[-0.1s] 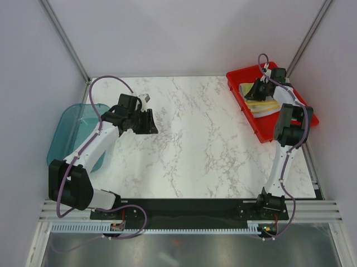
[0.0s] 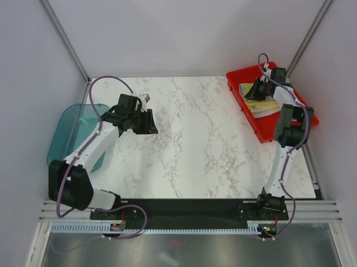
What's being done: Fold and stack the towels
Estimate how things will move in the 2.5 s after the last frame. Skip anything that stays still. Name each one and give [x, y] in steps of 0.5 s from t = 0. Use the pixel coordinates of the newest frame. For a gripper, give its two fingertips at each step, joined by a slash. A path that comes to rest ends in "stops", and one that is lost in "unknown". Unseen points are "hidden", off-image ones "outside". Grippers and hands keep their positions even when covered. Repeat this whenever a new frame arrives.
robot's left gripper: [152, 132]/[157, 132] [152, 132]/[157, 132] [152, 133]/[157, 132] [153, 125]/[160, 126] [145, 116]/[159, 125] [147, 117]/[160, 127]
robot's right gripper: [245, 97]/[247, 98] [257, 89]/[258, 90] [283, 86]/[285, 88] [270, 76]/[282, 86] [234, 116]/[246, 118] [236, 119]/[250, 120]

